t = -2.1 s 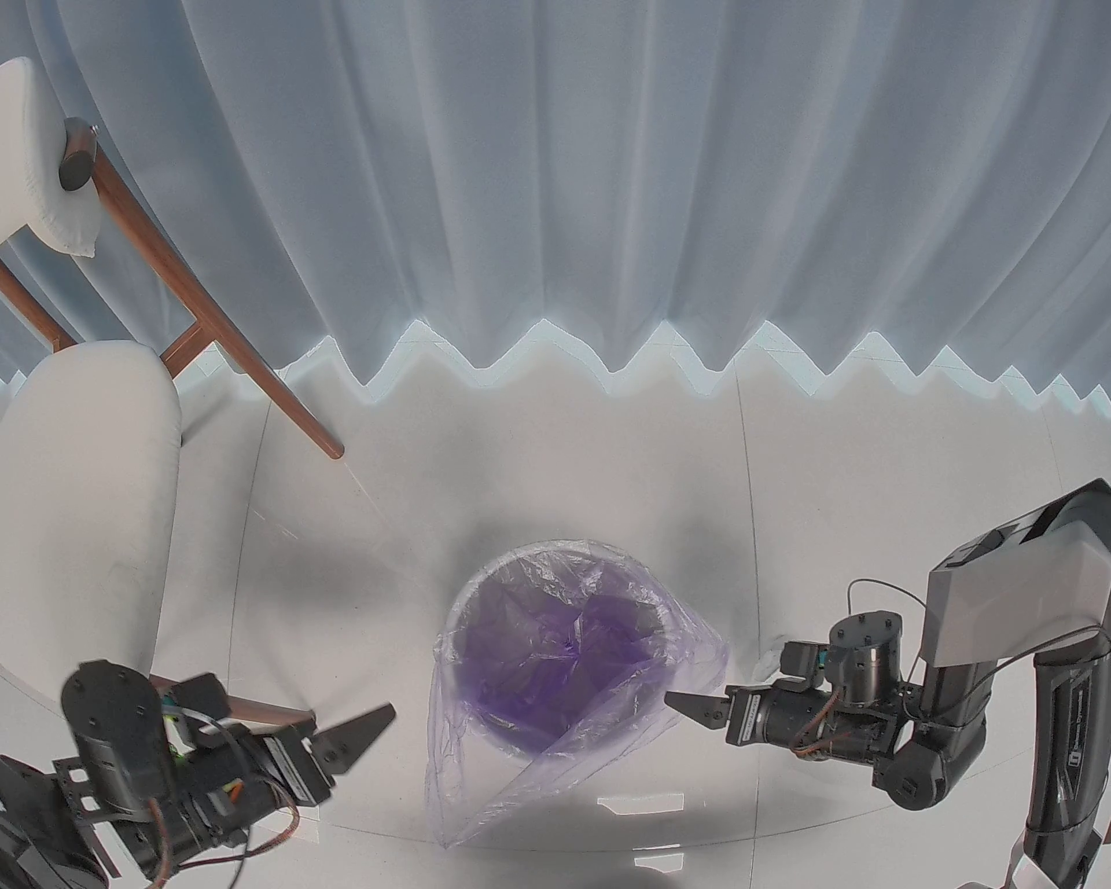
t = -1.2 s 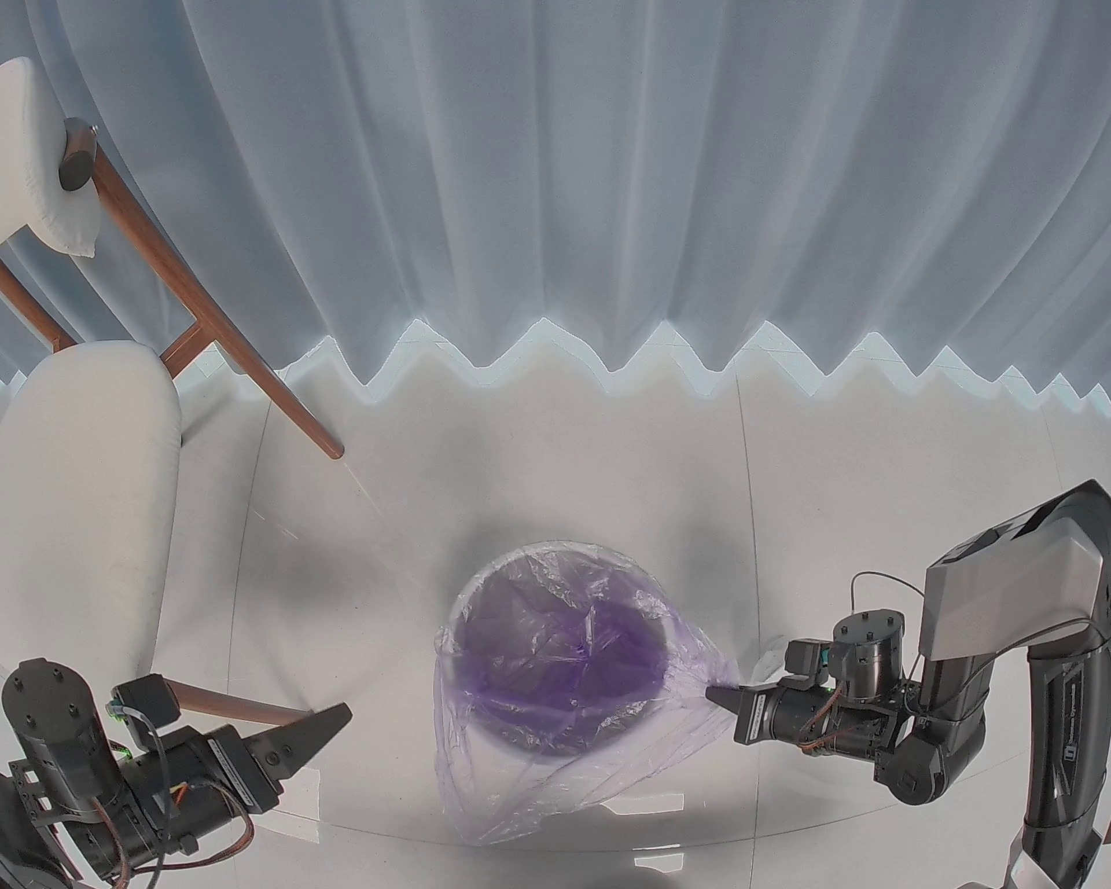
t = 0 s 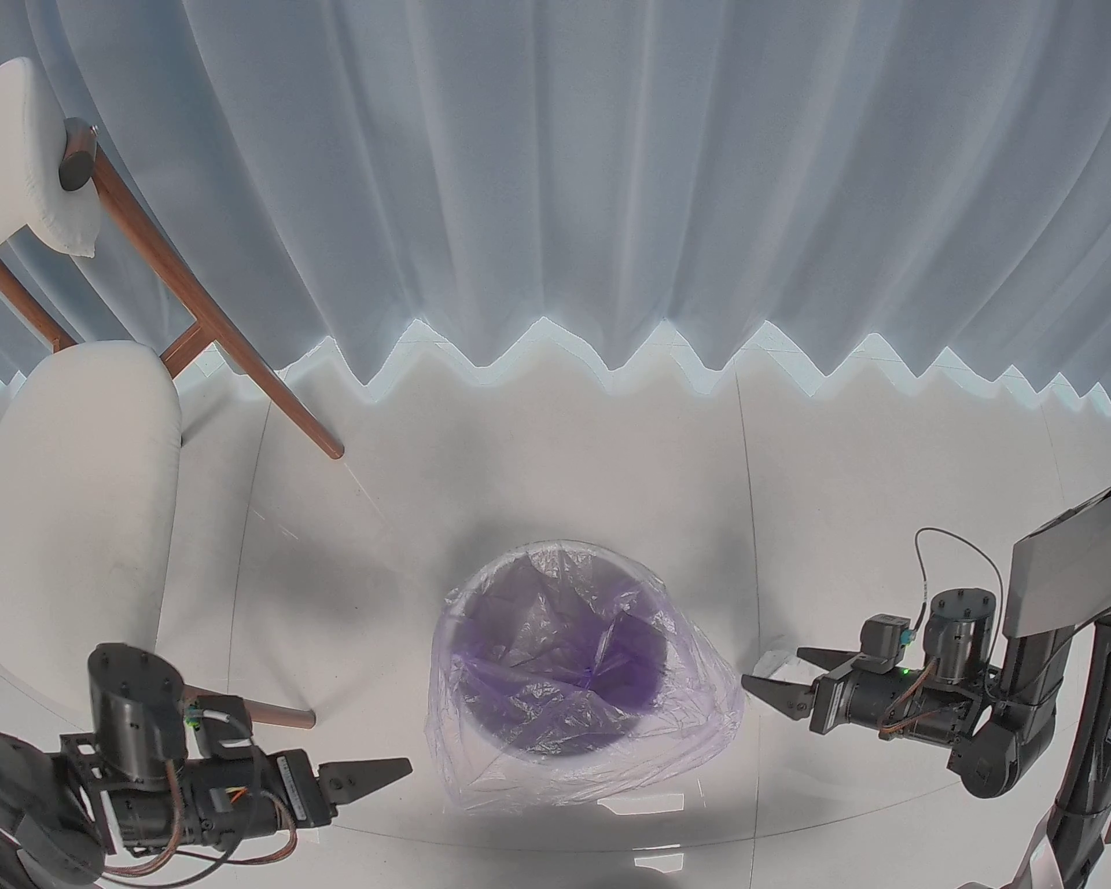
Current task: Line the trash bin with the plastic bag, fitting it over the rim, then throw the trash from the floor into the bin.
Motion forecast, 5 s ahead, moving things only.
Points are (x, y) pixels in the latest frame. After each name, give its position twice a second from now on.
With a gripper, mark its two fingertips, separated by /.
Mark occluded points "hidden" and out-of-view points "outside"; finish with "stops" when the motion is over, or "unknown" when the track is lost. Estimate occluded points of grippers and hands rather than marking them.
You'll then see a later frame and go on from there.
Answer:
robot's left gripper: (339, 779)/(408, 764) (402, 706)/(467, 679) (424, 756)/(489, 737) (429, 755)/(488, 739) (430, 776)/(433, 775) (416, 780)/(419, 780) (412, 805)/(416, 805) (374, 735)/(456, 736) (253, 596)/(317, 577) (86, 593)/(144, 595) (11, 547)/(66, 556)
robot's right gripper: (750, 682)/(804, 657) (791, 625)/(846, 614) (807, 612)/(858, 607) (811, 607)/(861, 602) (814, 612)/(864, 607) (817, 623)/(867, 617) (829, 615)/(881, 611) (838, 606)/(892, 608) (827, 625)/(882, 626) (743, 666)/(809, 645) (641, 704)/(715, 665)

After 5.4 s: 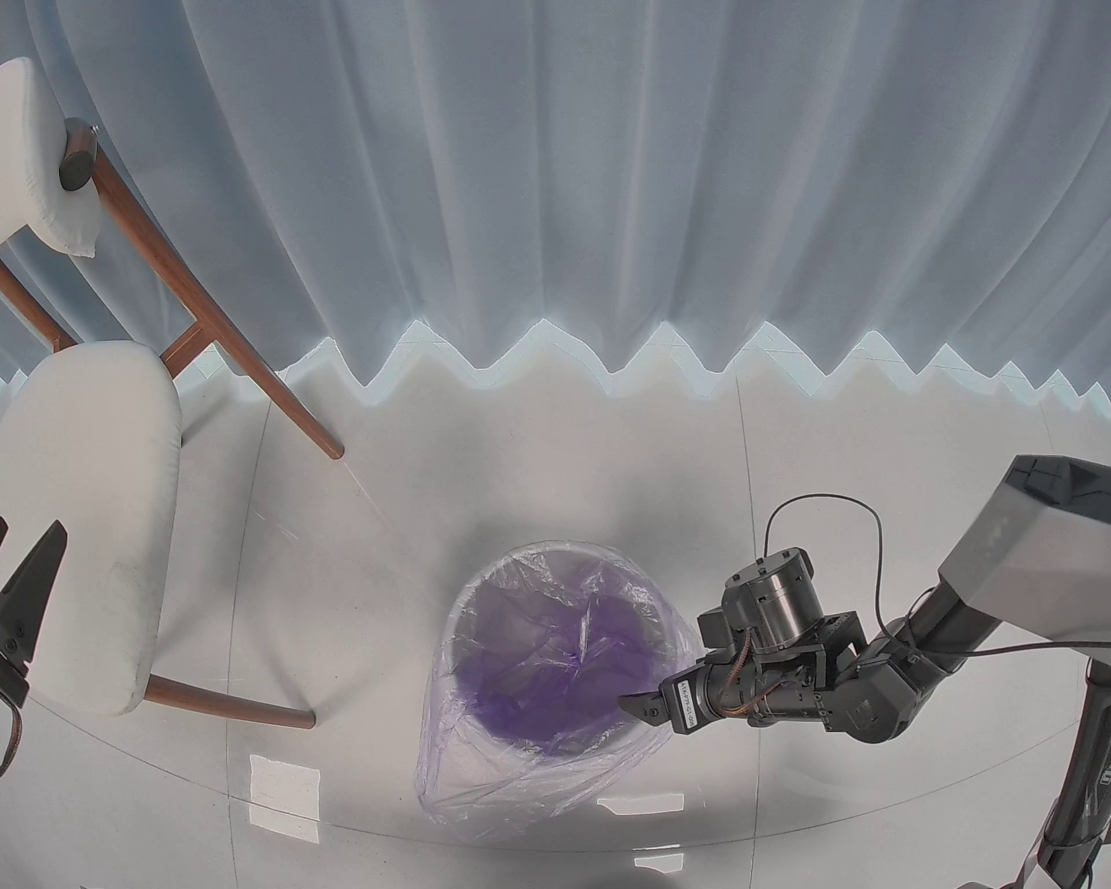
purple plastic bag: (557, 686) (557, 686) (570, 690) (597, 686) (623, 664) (647, 662) (640, 674) (618, 675) (606, 677) (598, 670) (595, 664)
white round trash bin: (561, 660) (561, 660) (570, 668) (594, 670) (618, 653) (633, 663) (623, 677) (603, 679) (592, 682) (586, 674) (586, 667)
robot's left gripper: (2, 523)/(56, 530) outside/(51, 519) outside/(48, 516) (47, 459)/(96, 462) (243, 553)/(267, 500) (342, 579)/(353, 494) (409, 552)/(389, 415) (440, 584)/(434, 456) (463, 542)/(459, 408) (470, 501)/(470, 493) (445, 515)/(445, 509)
robot's right gripper: (627, 700)/(702, 667) (623, 674)/(699, 648) (656, 659)/(666, 656) (674, 595)/(685, 592) (739, 571)/(747, 571) (767, 600)/(772, 601) (752, 628)/(756, 628) (730, 622)/(734, 623) (717, 630)/(722, 630) (712, 637)/(717, 638) (715, 584)/(718, 588)

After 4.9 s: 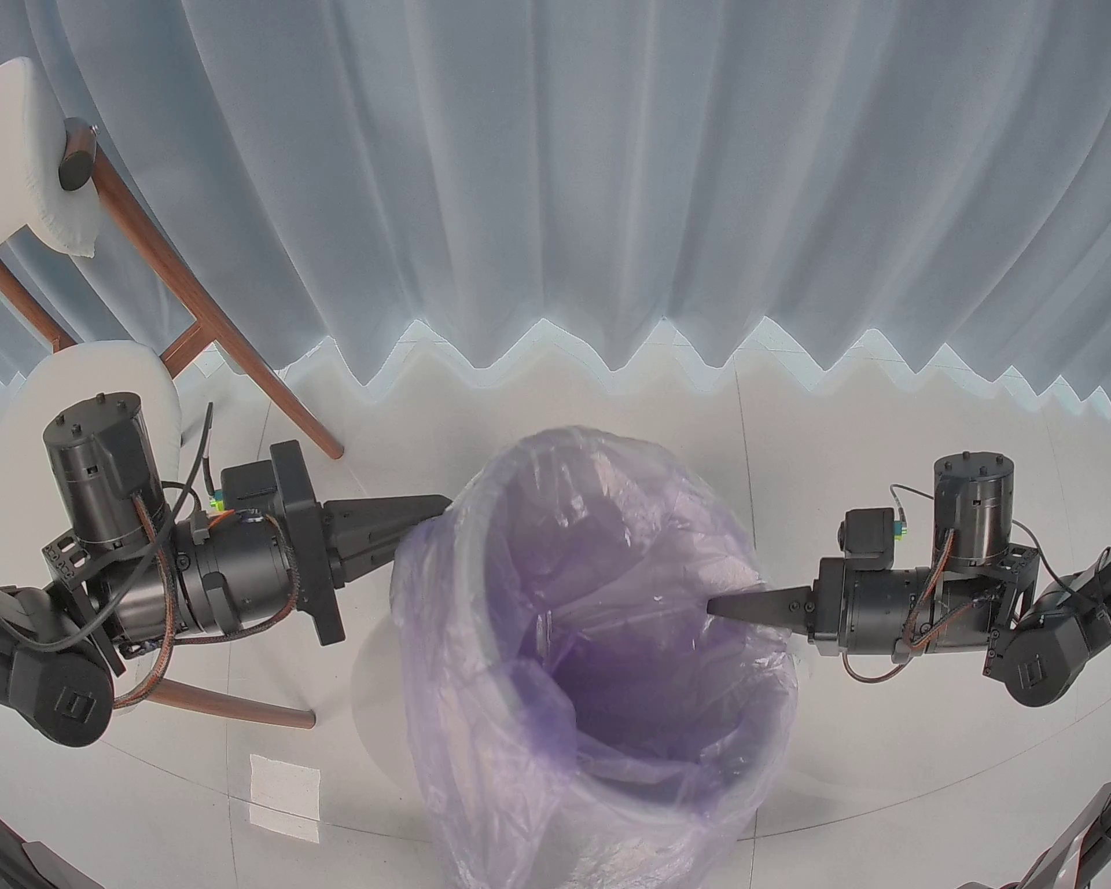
purple plastic bag: (592, 663) (606, 666) (619, 664) (623, 643) (627, 621) (623, 596) (571, 637) (564, 681) (569, 685) stops
white round trash bin: (581, 667) (604, 669) (622, 666) (626, 642) (629, 619) (625, 587) (568, 615) (561, 660) (564, 665) stops
robot's left gripper: (448, 513)/(448, 507) (425, 515)/(425, 509) (421, 562)/(421, 557) (417, 585)/(418, 573) (318, 619)/(308, 517) (274, 645)/(262, 566) (227, 602)/(211, 520) (179, 582)/(153, 499) (165, 581)/(134, 501) (163, 582)/(130, 505) (139, 583)/(116, 520)
robot's right gripper: (714, 608)/(718, 611) (718, 568)/(721, 573) (720, 565)/(723, 570) (722, 559)/(725, 564) (733, 540)/(738, 545) (718, 510)/(726, 515) (653, 562)/(661, 563) (631, 601)/(646, 600) (603, 614)/(669, 601) (623, 570)/(697, 544) (789, 556)/(854, 536)

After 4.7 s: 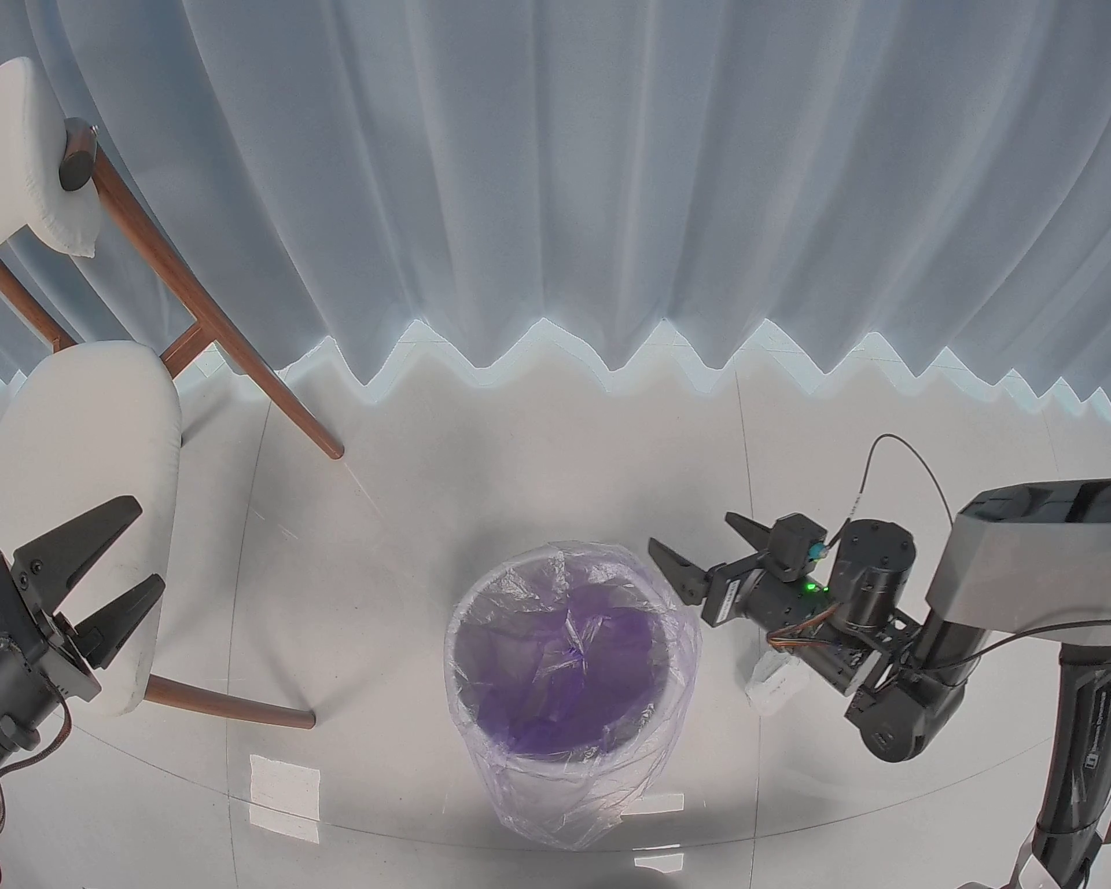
purple plastic bag: (571, 688) (571, 688) (571, 683) (571, 649) (570, 599) (559, 590) (543, 593) stops
white round trash bin: (566, 669) (566, 669) (566, 664) (566, 630) (565, 582) (553, 573) (536, 576) stops
crumpled white paper: (778, 674) (778, 674) (777, 671) (775, 646) (774, 610) (765, 605) (753, 611) stops
robot's left gripper: (156, 578)/(130, 508) (128, 605)/(105, 548) (121, 646)/(98, 597) (132, 661)/(109, 619) (127, 655)/(106, 615) (128, 657)/(106, 620) (120, 655)/(99, 617) (130, 675)/(114, 637) (138, 688)/(123, 653) stops
robot's right gripper: (659, 546)/(733, 523) (875, 568)/(930, 550) (865, 634)/(921, 606) (852, 660)/(909, 631) (831, 650)/(887, 619) (765, 613)/(822, 584) (733, 621)/(788, 588) (739, 611)/(800, 595) (731, 616)/(791, 629) (721, 584)/(779, 607) (719, 578)/(776, 601)

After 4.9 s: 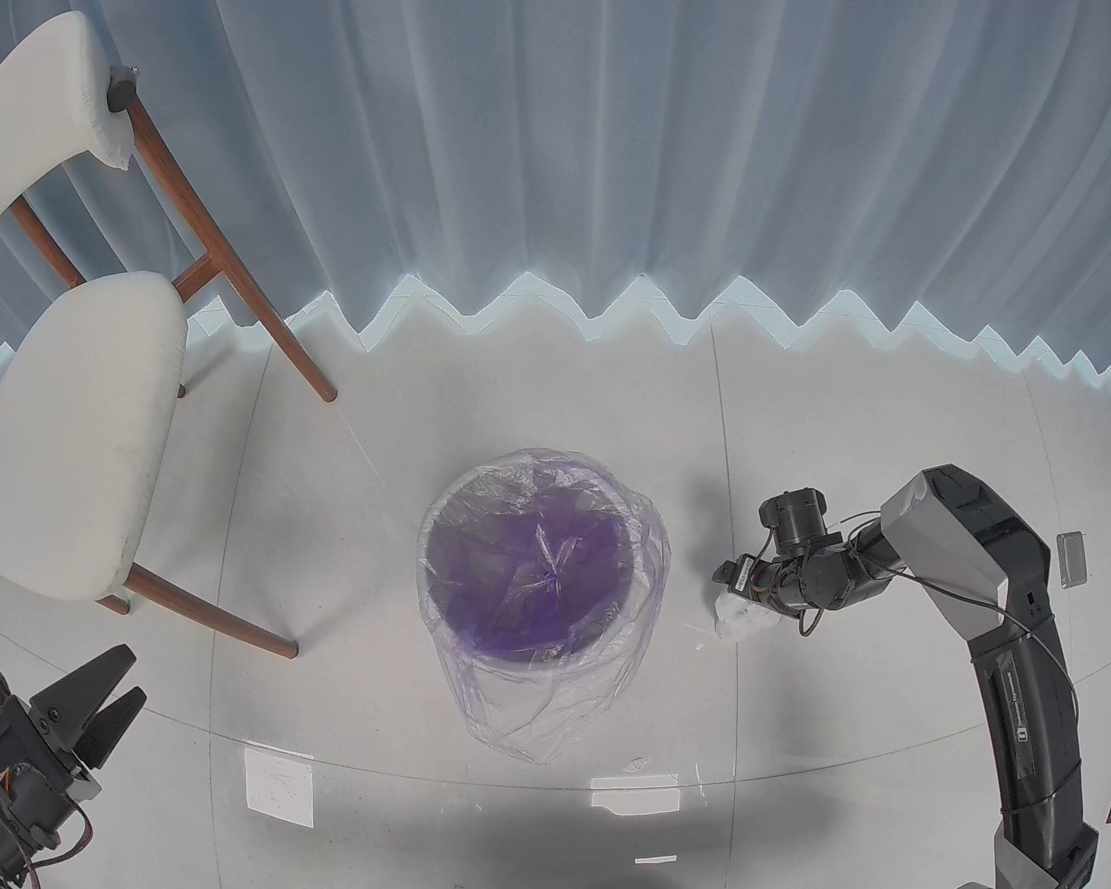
purple plastic bag: (542, 596) (542, 596) (542, 596) (542, 596) (557, 596) (583, 596) (635, 604) stops
white round trash bin: (535, 578) (535, 578) (535, 578) (535, 578) (551, 578) (578, 578) (634, 587) stops
crumpled white paper: (745, 609) (745, 609) (803, 606) (860, 602) (830, 592) (739, 578) (653, 549) (649, 569) (609, 609) stops
robot's left gripper: (140, 691)/(126, 656) (138, 689)/(124, 653) (133, 681)/(119, 649) (122, 658)/(103, 628) (106, 602)/(102, 590) (108, 577)/(117, 565) (96, 583)/(101, 580) (89, 594)/(92, 598) (77, 618)/(90, 646) (107, 723)/(159, 803) (74, 738)/(148, 784)
robot's right gripper: (718, 579)/(776, 602) (746, 591)/(752, 593) (777, 574)/(782, 576) (869, 561)/(876, 563) (863, 635)/(869, 632) (739, 581)/(746, 577) (655, 553)/(662, 550) (647, 571)/(679, 557) (728, 516)/(797, 494) (957, 544)/(1012, 519) (1040, 701)/(1096, 663)

